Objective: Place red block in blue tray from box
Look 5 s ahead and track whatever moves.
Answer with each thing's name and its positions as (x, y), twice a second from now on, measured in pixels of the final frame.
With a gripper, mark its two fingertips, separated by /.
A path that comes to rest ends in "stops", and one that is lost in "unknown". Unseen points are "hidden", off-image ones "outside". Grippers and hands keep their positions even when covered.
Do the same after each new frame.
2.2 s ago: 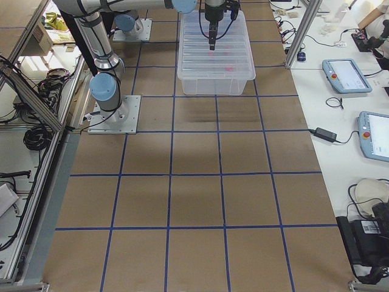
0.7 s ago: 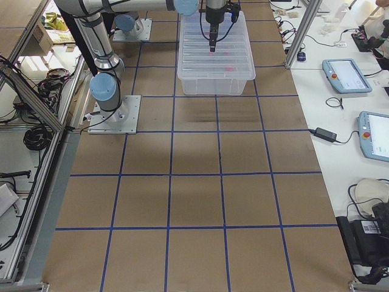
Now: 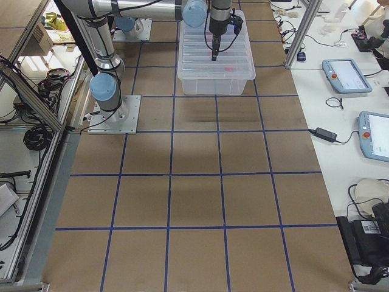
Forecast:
clear ribbed plastic lid: (216, 44) (216, 44) (216, 44) (216, 44) (216, 44) (216, 46) (216, 51) (217, 56) (217, 60) (217, 65) (217, 67)
robot's left gripper: outside outside outside outside outside outside outside outside outside outside outside/(211, 2)
robot's right gripper: (215, 48)/(214, 60) (216, 58)/(216, 70) (215, 71)/(215, 83) (214, 75)/(214, 87) (215, 77)/(216, 90) (216, 80)/(216, 93) (216, 86)/(217, 99) (216, 93)/(218, 107) (217, 99)/(219, 113) (217, 104)/(219, 118) (216, 109)/(218, 124)

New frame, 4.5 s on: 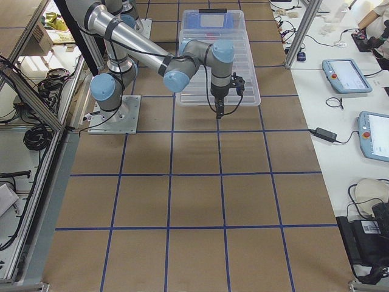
clear ribbed plastic lid: (217, 65) (217, 67) (217, 69) (217, 71) stops
robot's left gripper: outside outside/(211, 2) (209, 4)/(212, 11) (207, 16)/(209, 21) (206, 24)/(208, 29) (208, 29)/(210, 34) (208, 32)/(210, 37) (208, 34)/(210, 39) (208, 36)/(210, 41) (208, 38)/(209, 42) (211, 36)/(212, 38)
robot's right gripper: (217, 104)/(219, 118) (216, 109)/(218, 124) (216, 111)/(218, 126) (217, 111)/(219, 126) (216, 113)/(217, 128) (218, 111)/(219, 126) (221, 93)/(223, 109) (223, 62)/(223, 76) (222, 37)/(220, 49) (221, 32)/(219, 44) (221, 33)/(219, 44)

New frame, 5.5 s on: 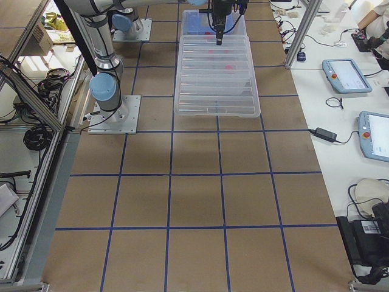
robot's left gripper: (214, 24)/(215, 26) outside outside outside/(209, 1) (210, 7)/(210, 9) (210, 13)/(210, 15) (207, 16)/(207, 18) (207, 14)/(207, 18) outside/(215, 5) outside outside

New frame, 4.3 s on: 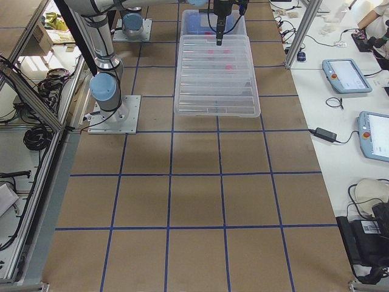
robot's right gripper: (221, 33)/(219, 45) (221, 33)/(219, 45) (221, 34)/(219, 45) (221, 34)/(219, 45) (221, 34)/(220, 46) (226, 54)/(226, 67) (220, 89)/(221, 105) (211, 116)/(213, 133) (208, 120)/(209, 137) (209, 119)/(210, 135) (210, 115)/(211, 131)

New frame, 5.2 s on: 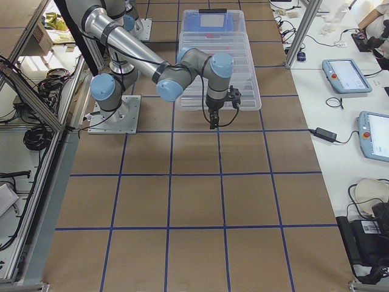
clear ribbed plastic lid: (217, 69) (217, 64) (216, 60) (216, 56) (216, 51) (216, 46) stops
robot's right gripper: (211, 112)/(212, 128) (213, 107)/(214, 123) (214, 102)/(215, 117) (215, 95)/(216, 109) (216, 87)/(216, 100) (216, 82)/(216, 95) (216, 80)/(216, 93) (216, 79)/(216, 92) (219, 77)/(219, 89) (219, 59)/(219, 72) (216, 38)/(214, 50)

